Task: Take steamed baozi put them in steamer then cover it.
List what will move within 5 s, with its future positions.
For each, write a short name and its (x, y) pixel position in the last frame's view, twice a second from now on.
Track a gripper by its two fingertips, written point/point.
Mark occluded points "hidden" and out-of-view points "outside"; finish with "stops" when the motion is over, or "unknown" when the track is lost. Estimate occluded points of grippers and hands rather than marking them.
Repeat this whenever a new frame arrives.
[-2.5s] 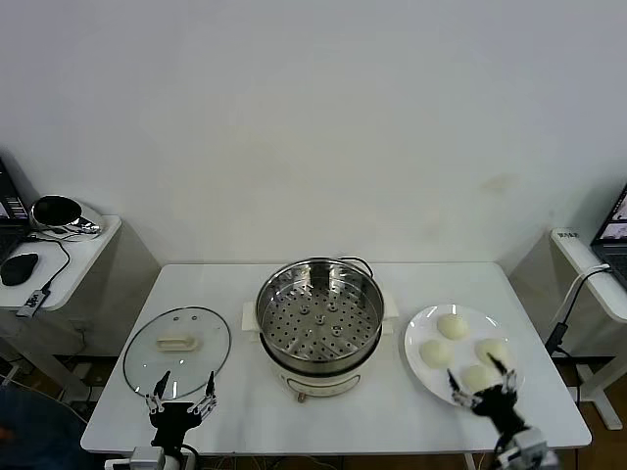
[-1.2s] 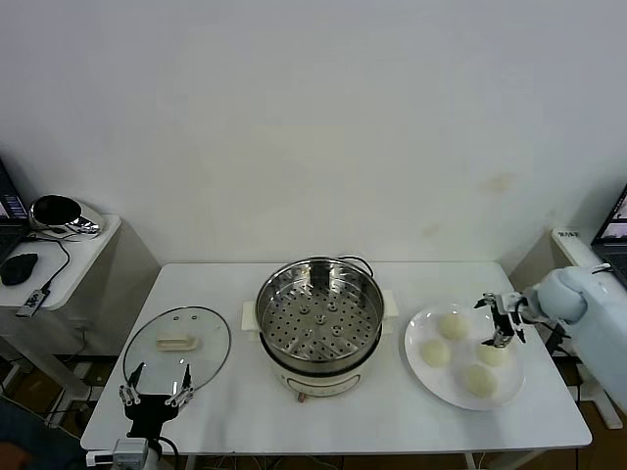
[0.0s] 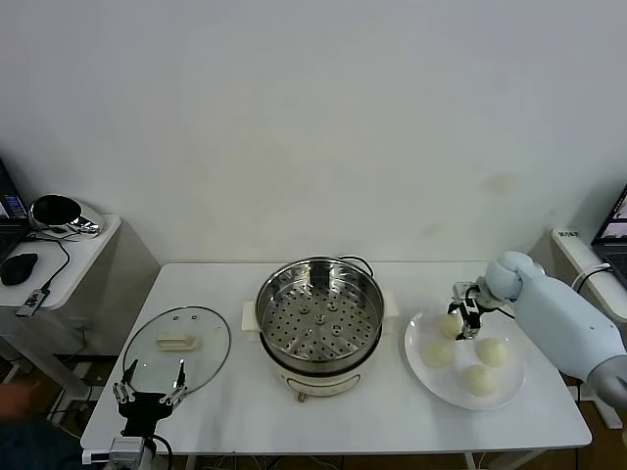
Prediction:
white steamed baozi: (452, 326) (455, 319) (456, 301) (411, 253) (337, 261) (315, 281) (319, 286) stops
robot's left gripper: (138, 361)/(183, 364) (137, 361)/(183, 364) (139, 356)/(185, 360) (135, 353)/(182, 357) (125, 351)/(173, 354) (122, 350)/(170, 352) (122, 349)/(170, 351) (121, 349)/(170, 352) (124, 342)/(173, 345) (126, 342)/(174, 345) (117, 344)/(166, 346)
robot's right gripper: (453, 316)/(460, 340) (456, 318)/(462, 339) (455, 283)/(462, 304) (392, 237)/(402, 259) (322, 260)/(340, 278) (308, 278)/(330, 289) (310, 285)/(334, 295) (312, 271)/(344, 289) (385, 257)/(404, 292) (452, 297)/(466, 335) (454, 325)/(467, 360)

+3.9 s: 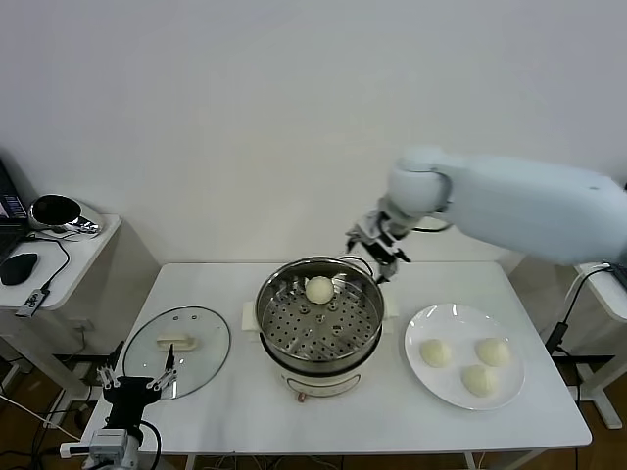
white steamed baozi: (435, 353) (435, 353) (435, 353) (435, 353) (435, 353) (438, 346) (437, 313) (378, 264) (313, 285) (295, 300) (289, 313)
robot's left gripper: (123, 343)/(172, 346) (126, 341)/(175, 345) (118, 343)/(167, 346) (114, 346)/(164, 348) (113, 347)/(163, 349) (114, 346)/(164, 348) (121, 340)/(170, 343) (120, 339)/(169, 342) (114, 342)/(162, 344) stops
robot's right gripper: (371, 255)/(393, 289) (449, 291)/(463, 329) (455, 323)/(468, 358) (440, 335)/(452, 369) (436, 341)/(445, 371) (441, 340)/(448, 363) (444, 289)/(450, 314) (369, 253)/(373, 281) (308, 276)/(310, 303) (294, 297)/(296, 322) (297, 285)/(300, 321)

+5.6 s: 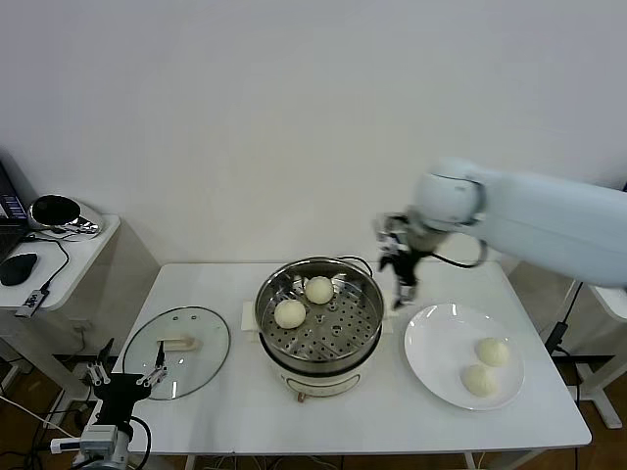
white steamed baozi: (479, 380) (479, 380) (479, 380) (479, 380) (481, 381) (476, 352) (419, 331) (349, 313) (315, 320) (316, 334) (317, 338)
robot's left gripper: (113, 339)/(162, 343) (117, 343)/(166, 347) (109, 346)/(159, 349) (106, 348)/(156, 350) (105, 348)/(155, 350) (105, 345)/(156, 348) (106, 344)/(156, 346) (97, 342)/(149, 344) (90, 342)/(143, 342) stops
robot's right gripper: (397, 277)/(407, 315) (475, 323)/(489, 361) (489, 351)/(503, 388) (483, 364)/(496, 401) (483, 373)/(492, 400) (479, 345)/(487, 370) (423, 266)/(432, 292) (334, 281)/(353, 304) (305, 314)/(330, 328) (310, 331)/(335, 342) (312, 316)/(348, 333)

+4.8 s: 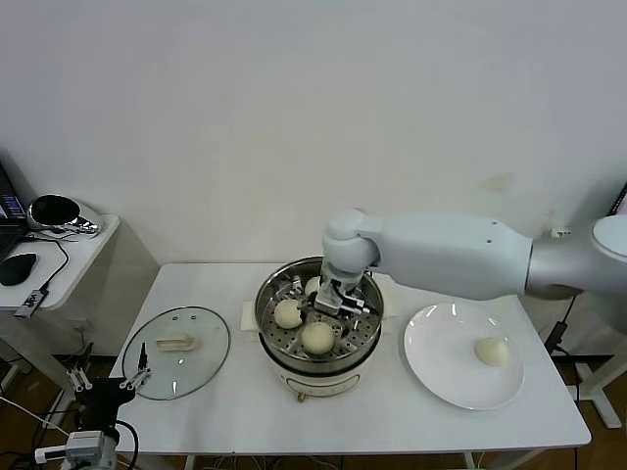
white steamed baozi: (492, 352) (492, 352) (492, 352) (492, 352) (492, 352) (492, 351) (493, 338) (490, 322) (427, 269) (372, 283) (346, 298)
robot's left gripper: (92, 344)/(144, 344) (95, 340)/(147, 341) (109, 337)/(158, 340) (111, 340)/(161, 343) (105, 344)/(155, 347) (103, 345)/(153, 347) (103, 345)/(153, 347) (105, 342)/(155, 344) (106, 339)/(156, 342) (102, 342)/(153, 343) (100, 341)/(151, 342)
robot's right gripper: (309, 324)/(343, 339) (340, 287)/(373, 312) (436, 277)/(456, 313) (495, 313)/(507, 349) (508, 337)/(518, 372) (496, 337)/(502, 371) (493, 342)/(499, 366) (493, 313)/(498, 337) (427, 255)/(430, 282) (355, 265)/(357, 293) (347, 290)/(348, 316)

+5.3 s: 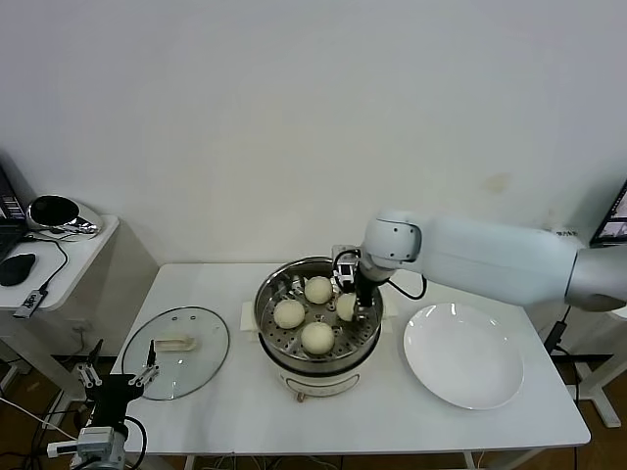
robot's left gripper: (102, 341)/(152, 342) (102, 341)/(152, 342) (100, 341)/(151, 342) (109, 341)/(159, 342) (118, 338)/(167, 340) (137, 333)/(167, 354) (162, 329)/(170, 353) (167, 319)/(170, 343) (168, 310)/(170, 334) (173, 316)/(175, 330) (175, 322)/(175, 324)
robot's right gripper: (355, 295)/(357, 321) (358, 293)/(360, 327) (351, 274)/(349, 311) (351, 236)/(331, 271) (435, 228)/(395, 247) (569, 295)/(520, 292) (623, 346)/(570, 334) outside/(583, 350) outside/(581, 356) outside/(574, 359) (625, 373)/(572, 360)

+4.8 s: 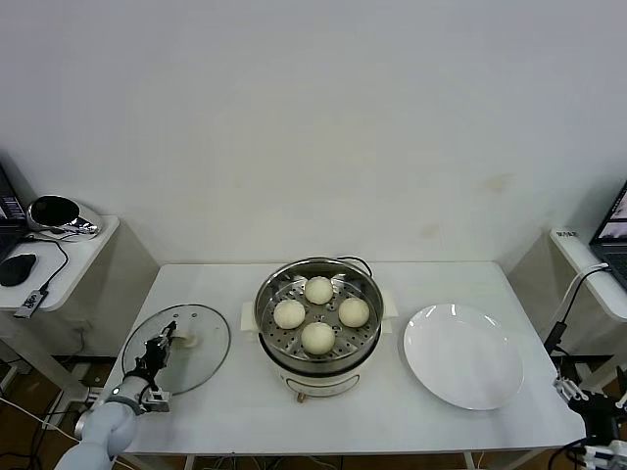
glass lid with cream handle: (176, 350) (160, 344) (127, 334) (172, 309) (238, 297) (284, 297) (313, 302) (317, 307) stops
robot's left gripper: (175, 319)/(177, 325) (165, 316)/(166, 319) (123, 302)/(125, 304) (155, 271)/(156, 273) (228, 260)/(229, 263) (284, 259)/(284, 261) (310, 263)/(310, 266) (319, 270)/(320, 272) (322, 272)/(322, 275) (322, 274)/(322, 276) (316, 270)/(318, 286)
robot's right gripper: (625, 373)/(573, 360) (625, 371)/(571, 359) (617, 365)/(563, 354) (599, 362)/(547, 352) (568, 359)/(519, 351) (558, 359)/(509, 352) (549, 360)/(502, 354) (544, 361)/(497, 356) (543, 362)/(496, 357) stops

